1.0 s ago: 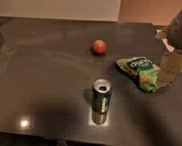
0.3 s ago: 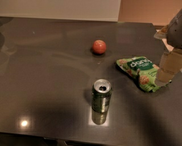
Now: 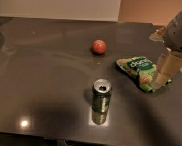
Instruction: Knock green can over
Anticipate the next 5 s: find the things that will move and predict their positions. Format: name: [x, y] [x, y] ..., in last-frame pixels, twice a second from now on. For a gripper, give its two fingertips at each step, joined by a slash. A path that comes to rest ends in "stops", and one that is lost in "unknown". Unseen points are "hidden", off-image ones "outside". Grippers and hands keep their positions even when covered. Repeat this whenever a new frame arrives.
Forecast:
green can: [102, 96] [102, 96] [102, 96] [102, 96] [102, 96] [102, 96] [102, 96] [102, 95] [105, 90] [110, 85] [111, 84]
robot gripper: [150, 39]/[153, 87] [134, 43]/[140, 94] [120, 50]/[128, 102] [111, 58]/[118, 111] [104, 66]/[110, 118] [99, 70]/[105, 121] [97, 75]/[99, 118] [96, 80]/[96, 108] [99, 76]/[98, 98] [105, 71]/[104, 93] [107, 72]/[107, 93]

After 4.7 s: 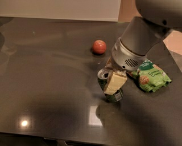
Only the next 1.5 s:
green can: [110, 85] [111, 84] [109, 84] [106, 84]
robot gripper: [106, 71]/[105, 93] [108, 73]/[108, 93] [106, 74]/[107, 94] [103, 75]/[104, 94]

